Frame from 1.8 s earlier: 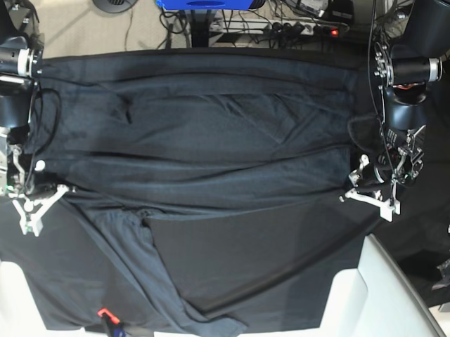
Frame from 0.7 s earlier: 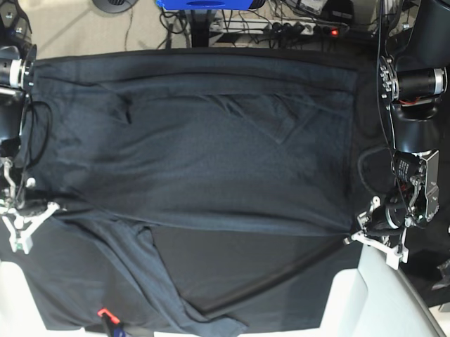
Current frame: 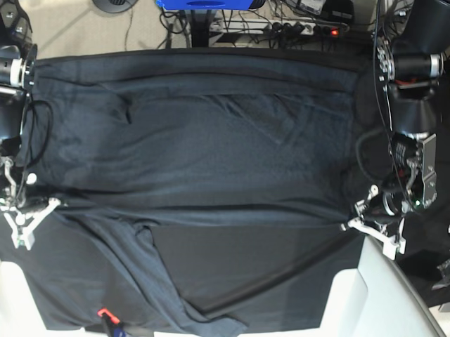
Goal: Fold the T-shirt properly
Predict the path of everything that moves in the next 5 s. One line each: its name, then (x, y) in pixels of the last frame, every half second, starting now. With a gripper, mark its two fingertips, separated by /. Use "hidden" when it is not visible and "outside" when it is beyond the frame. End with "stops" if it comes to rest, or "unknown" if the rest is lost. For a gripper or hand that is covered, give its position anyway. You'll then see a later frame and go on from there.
dark blue long-sleeved T-shirt: (186, 155) (184, 150) (182, 145) (179, 139) (178, 137) (177, 136) stops
robot's left gripper: (354, 230)/(354, 230) (346, 207)/(345, 207) (360, 184)/(360, 184) (357, 167)/(356, 167) (360, 161)/(359, 161) (359, 150)/(358, 150) (357, 134)/(357, 134) (361, 134)/(361, 134) (359, 130)/(358, 130) (347, 128)/(346, 128) (344, 127)/(343, 127)
robot's right gripper: (46, 213)/(46, 213) (47, 202)/(46, 202) (41, 178)/(40, 178) (35, 169)/(35, 169) (33, 151)/(32, 151) (33, 140)/(32, 140) (36, 131)/(35, 131) (41, 131)/(40, 131) (41, 126)/(40, 126) (36, 127)/(35, 127) (24, 143)/(10, 141)

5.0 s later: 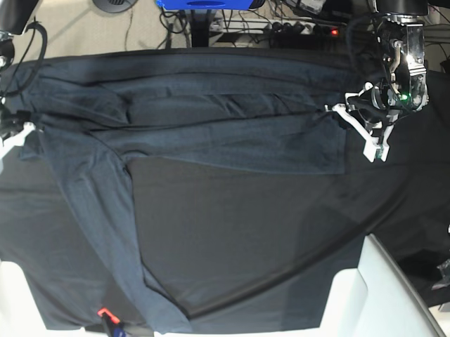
dark blue long-sleeved T-shirt: (176, 133) (176, 133) (176, 133) (176, 133) (176, 133) (176, 133) (176, 133) (177, 133) (178, 128) (180, 123) (181, 119)
robot's left gripper: (344, 127)/(343, 127) (337, 127)/(337, 127) (339, 127)/(338, 127) (339, 126)/(337, 126) (368, 139)/(329, 141) (434, 97)/(433, 97) (439, 79)/(439, 79) (433, 71)/(433, 71) (418, 84)/(418, 84) (416, 87)/(416, 87) (419, 89)/(419, 89)
robot's right gripper: (24, 143)/(10, 141) (32, 154)/(32, 154) (27, 148)/(27, 148) (23, 152)/(22, 152) (3, 181)/(2, 180) (63, 228)/(42, 225) (86, 212)/(64, 209) (72, 208)/(71, 208) (80, 188)/(80, 188) (107, 141)/(106, 141) (111, 103)/(110, 103)

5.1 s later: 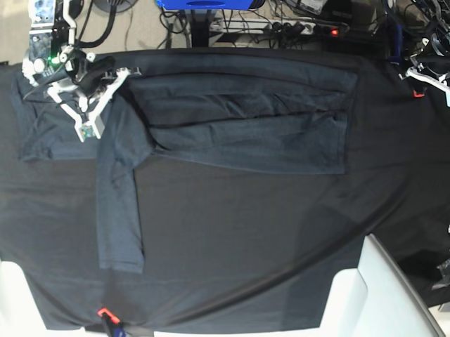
dark blue long-sleeved T-shirt: (181, 119) (181, 119) (181, 119) (181, 118) (181, 118) (186, 112) stops
robot's left gripper: (419, 89)/(419, 89) (419, 88)/(419, 88) (419, 76)/(419, 76) (418, 78)/(418, 78) (423, 78)/(423, 78) (432, 77)/(432, 77) stops
robot's right gripper: (112, 102)/(111, 102) (115, 163)/(91, 166) (113, 217)/(95, 213) (107, 210)/(90, 206) (115, 206)/(115, 206) (189, 152)/(189, 152) (255, 123)/(255, 123) (267, 108)/(267, 109) (273, 105)/(257, 120) (216, 149)/(198, 157) (206, 148)/(204, 149)

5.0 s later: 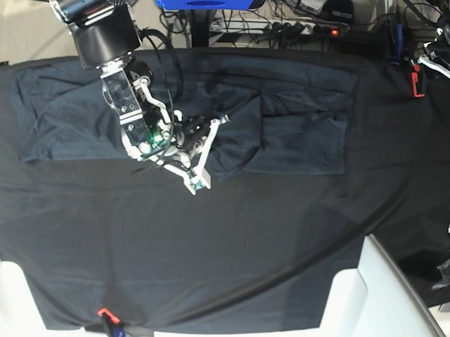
dark blue long-sleeved T-shirt: (187, 110) (187, 110) (187, 110) (187, 110) (187, 110) (187, 110) (187, 110) (186, 110) (219, 109) (201, 108) (178, 106)
robot's left gripper: (432, 77)/(432, 77) (432, 77)/(432, 77) (431, 77)/(431, 77) (418, 81)/(418, 81) (418, 87)/(418, 87) (407, 98)/(377, 101) (354, 122)/(327, 126) (324, 117)/(318, 118) (372, 126)/(370, 126) (345, 134)/(343, 133) (239, 119)/(236, 117)
robot's right gripper: (206, 148)/(204, 149) (229, 145)/(227, 146) (287, 117)/(286, 119) (303, 122)/(302, 124) (331, 97)/(312, 140) (194, 112)/(154, 134) (192, 87)/(154, 105) (192, 87)/(154, 106) (197, 89)/(158, 108) (198, 94)/(158, 113) (138, 124)/(97, 131)

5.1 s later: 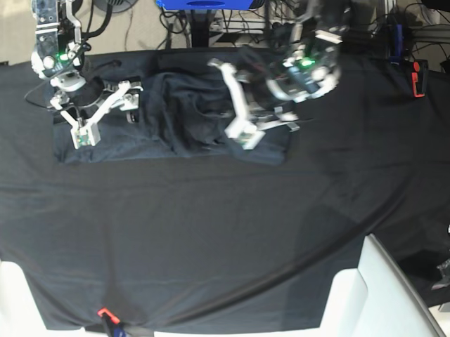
robot's left gripper: (223, 118)/(221, 116) (203, 112)/(201, 111) (196, 110)/(185, 101) (159, 110)/(139, 82) (234, 135)/(234, 135) (238, 118)/(237, 117) (214, 105)/(214, 105) (186, 81)/(186, 81) (195, 88)/(195, 88) (218, 99)/(218, 99) (196, 123)/(196, 123)
robot's right gripper: (134, 125)/(93, 131) (134, 125)/(93, 131) (134, 125)/(93, 131) (133, 125)/(92, 131) (134, 126)/(93, 132) (134, 126)/(93, 132) (134, 125)/(93, 131) (134, 125)/(93, 131) (134, 125)/(93, 131) (135, 125)/(93, 131) (135, 117)/(95, 122)

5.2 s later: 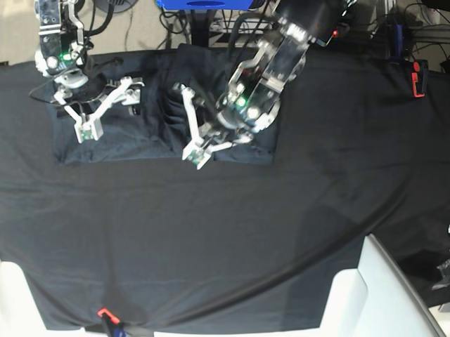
robot's left gripper: (193, 128)/(193, 128) (155, 155)/(154, 155) (271, 173)/(271, 173) (389, 102)/(389, 102) (386, 98)/(386, 98) (383, 92)/(383, 92) (437, 75)/(436, 75) stops
robot's right gripper: (135, 118)/(95, 123) (135, 120)/(95, 125) (153, 130)/(113, 146) (201, 140)/(193, 145) (205, 153)/(205, 154) (166, 159)/(166, 159) (154, 109)/(154, 109) (181, 69)/(181, 69) (174, 74)/(174, 75) (164, 85)/(164, 85) (160, 105)/(160, 105)

